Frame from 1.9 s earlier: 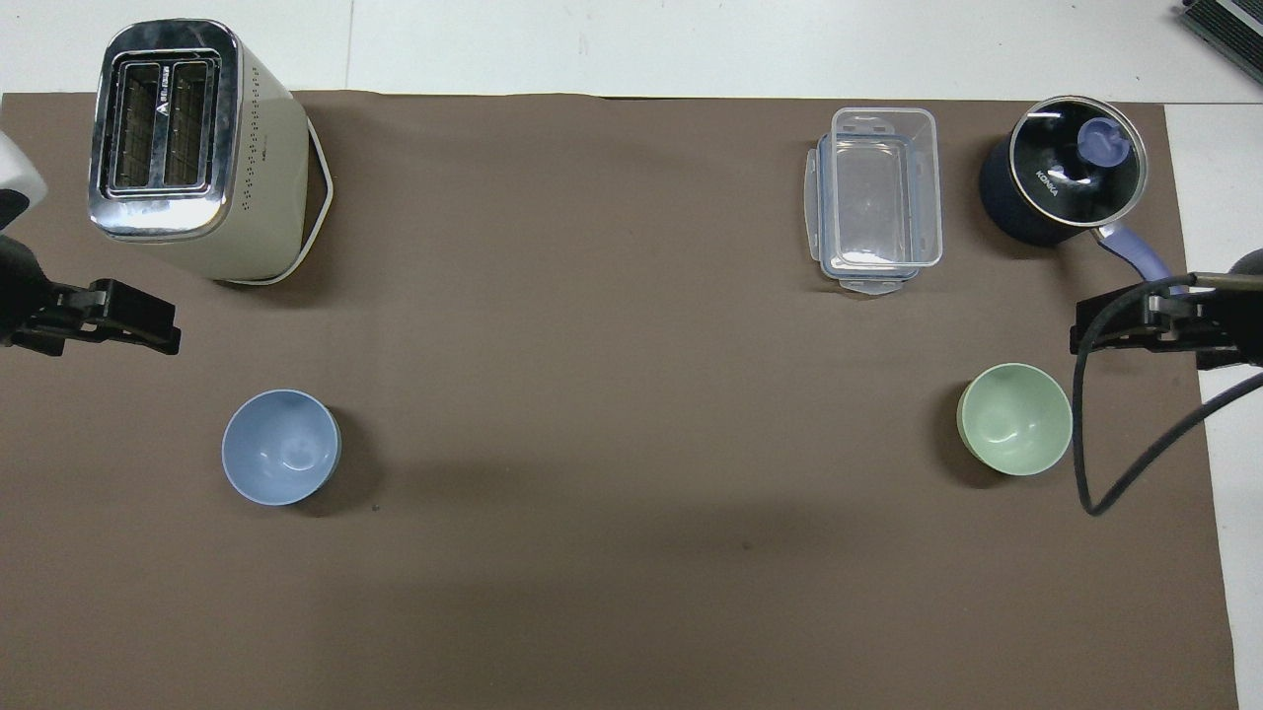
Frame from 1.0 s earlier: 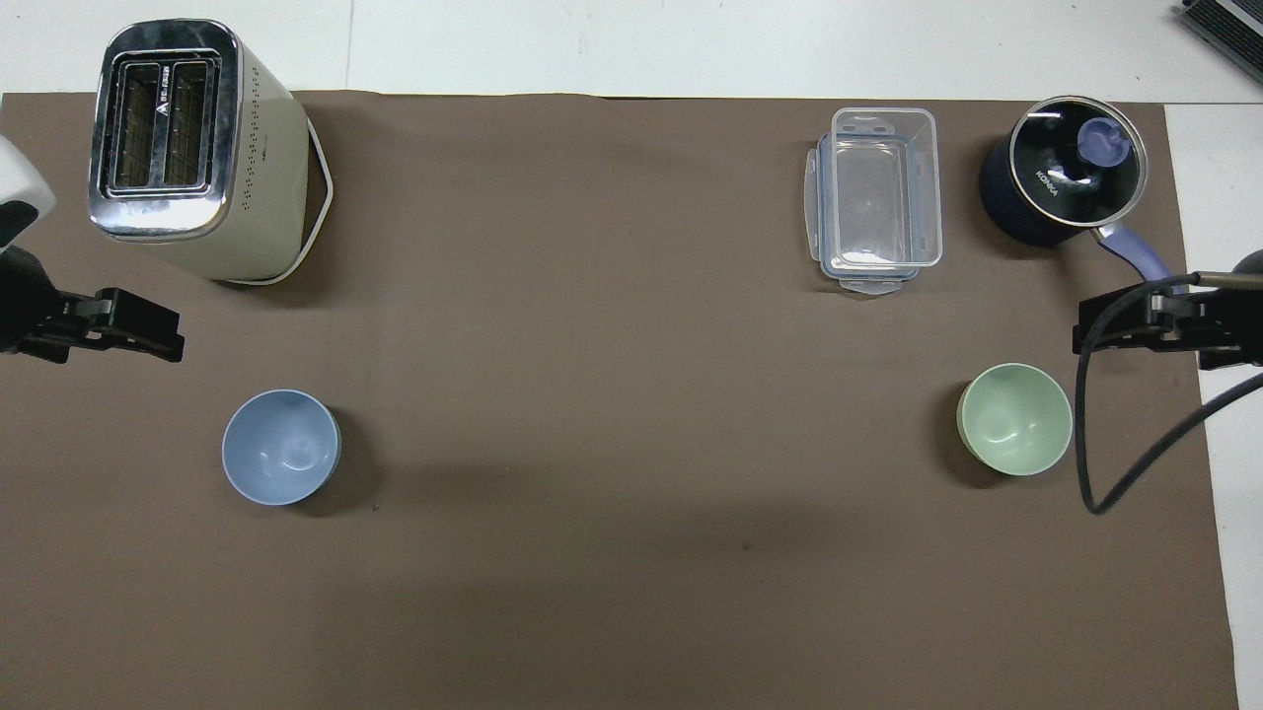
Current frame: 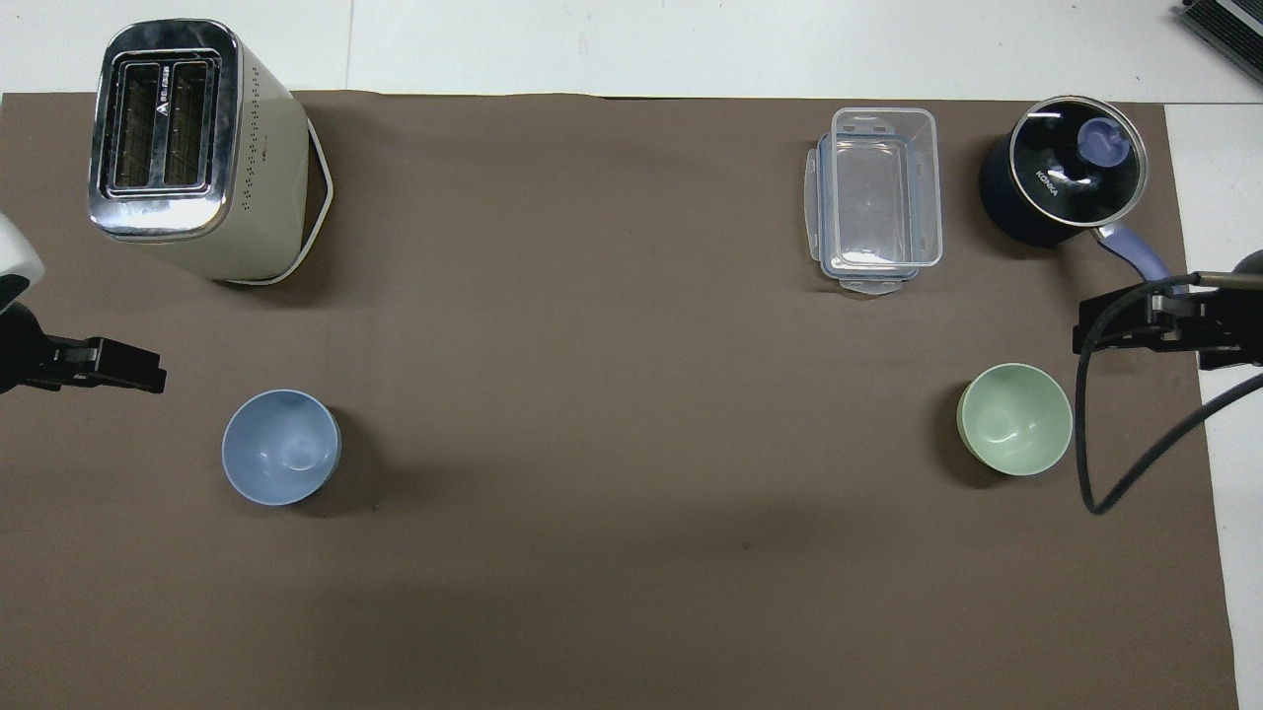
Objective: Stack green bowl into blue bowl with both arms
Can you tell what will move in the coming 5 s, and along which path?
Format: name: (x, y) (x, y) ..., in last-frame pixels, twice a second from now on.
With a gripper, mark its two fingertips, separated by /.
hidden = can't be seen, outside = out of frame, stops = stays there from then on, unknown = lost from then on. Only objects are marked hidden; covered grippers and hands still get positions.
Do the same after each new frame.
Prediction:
blue bowl: (280, 446) (280, 446) (280, 446) (287, 451) (318, 448) (402, 425) (541, 448) (620, 472) (622, 465) stops
robot's left gripper: (158, 382)/(60, 380) (215, 420)/(132, 412) (267, 457)/(195, 447) (270, 467)/(248, 464) (262, 449)/(256, 449) (352, 428)/(346, 428) (512, 452)/(506, 453) (583, 476)/(577, 476) (559, 421)/(504, 430) (417, 349)/(339, 360) (243, 326)/(144, 326)
robot's right gripper: (1199, 356)/(1080, 342) (1199, 356)/(1080, 342) (1199, 356)/(1080, 342) (1199, 356)/(1080, 342) (1205, 356)/(1085, 341) (1205, 356)/(1085, 341) (1205, 356)/(1086, 341) (1207, 356)/(1087, 341) (1209, 356)/(1089, 340) (1225, 349)/(1108, 336) (1229, 355)/(1123, 349)

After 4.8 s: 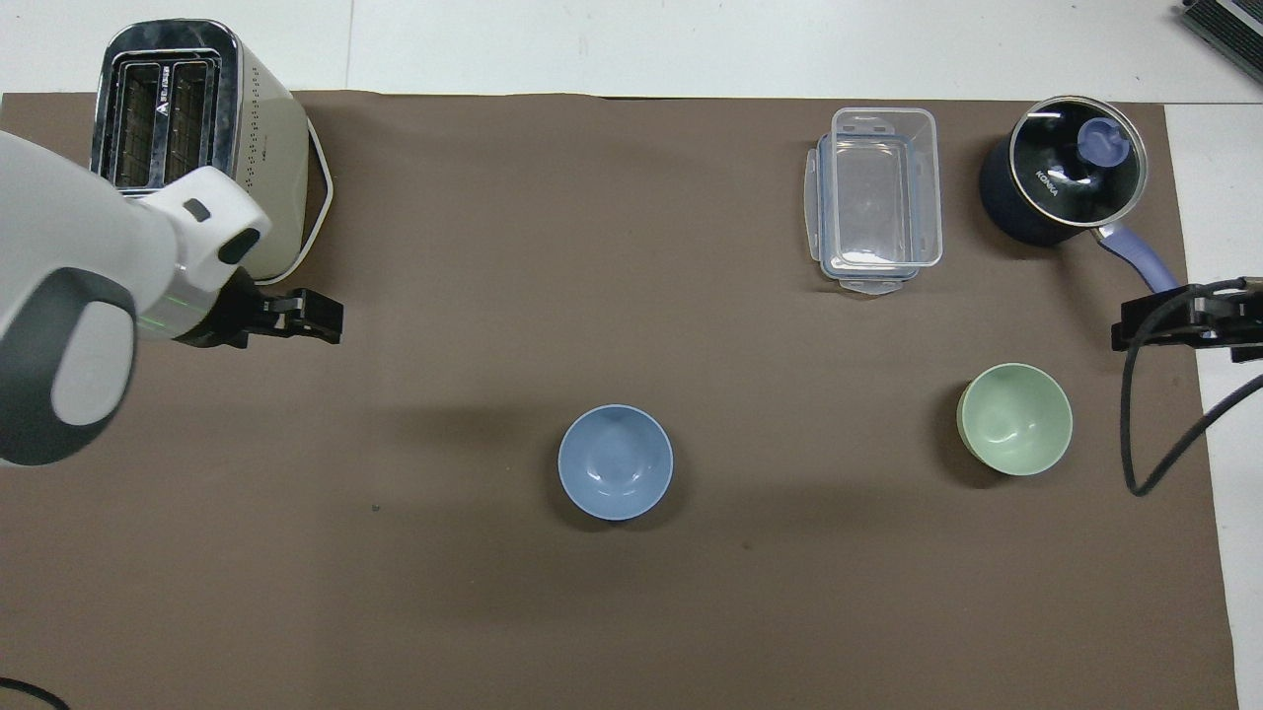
green bowl: (1014, 418) (1014, 418) (1014, 418) (1014, 418) (1014, 418) (1014, 418) (1017, 418) (984, 421) (804, 435) (654, 446) (617, 457)
robot's left gripper: (322, 332)/(235, 336) (213, 324)/(106, 324) (206, 324)/(99, 324) stops
robot's right gripper: (1232, 350)/(1120, 340) (1205, 368)/(1110, 365) (1137, 405)/(1059, 406) (1089, 410)/(1021, 416) (1086, 413)/(1020, 421) (1075, 411)/(1035, 416) (1066, 411)/(1063, 412) (1044, 410)/(1041, 411) (871, 428)/(868, 429) (694, 443)/(690, 443) (678, 452)/(675, 452)

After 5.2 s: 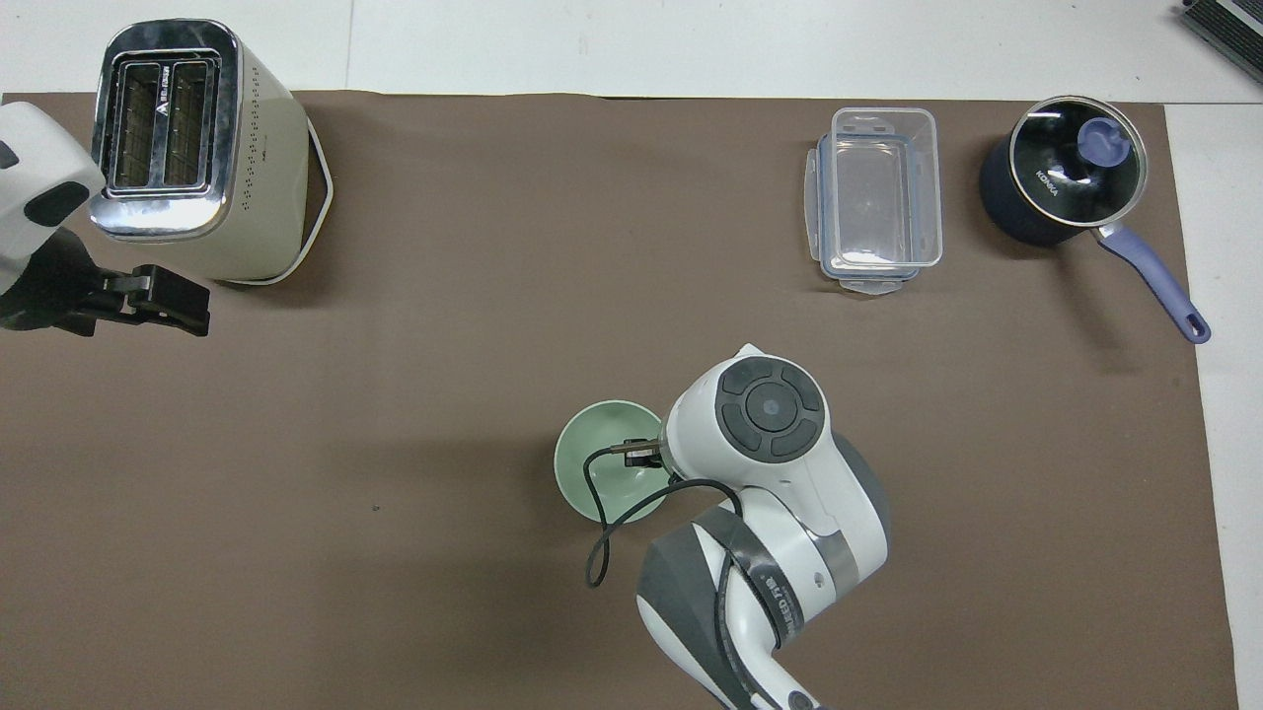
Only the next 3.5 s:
robot's right gripper: (675, 460)/(672, 460) (670, 457)/(667, 457) (681, 453)/(653, 454) (755, 419)/(676, 416) (917, 374)/(830, 361) (1071, 323)/(971, 306) (1194, 323)/(1075, 306) (1202, 309)/(1082, 294)

